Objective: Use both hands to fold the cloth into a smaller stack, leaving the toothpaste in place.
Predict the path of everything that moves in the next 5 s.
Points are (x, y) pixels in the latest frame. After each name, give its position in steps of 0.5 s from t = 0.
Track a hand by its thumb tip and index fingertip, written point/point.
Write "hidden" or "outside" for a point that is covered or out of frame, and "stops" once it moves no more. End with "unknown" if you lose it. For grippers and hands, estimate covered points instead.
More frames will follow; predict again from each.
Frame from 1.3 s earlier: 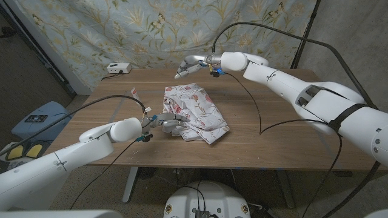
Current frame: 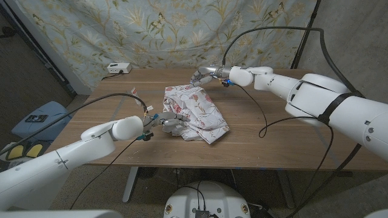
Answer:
right robot hand: (186, 88)/(190, 82) (187, 89)/(191, 83) (186, 91)/(189, 86) (184, 94)/(187, 89) (184, 95)/(188, 89) (185, 96)/(188, 90) (183, 94)/(186, 88) (178, 88)/(183, 83) (182, 85)/(185, 80) (188, 84)/(191, 80) (192, 88)/(195, 84)

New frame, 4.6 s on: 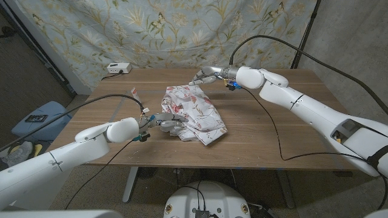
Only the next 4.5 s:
left robot hand: (184, 126)/(188, 121) (184, 126)/(188, 121) (184, 126)/(188, 121) (184, 126)/(188, 121) (184, 126)/(188, 121) (183, 126)/(188, 121) (183, 126)/(187, 121) (182, 125)/(187, 120) (181, 122)/(186, 117) (180, 119)/(184, 113)
right robot hand: (189, 84)/(193, 81) (192, 88)/(196, 84) (195, 93)/(199, 88) (193, 98)/(200, 93) (190, 105)/(199, 99) (189, 106)/(198, 101) (189, 104)/(198, 99) (190, 100)/(199, 95) (194, 94)/(202, 90) (197, 90)/(205, 87)

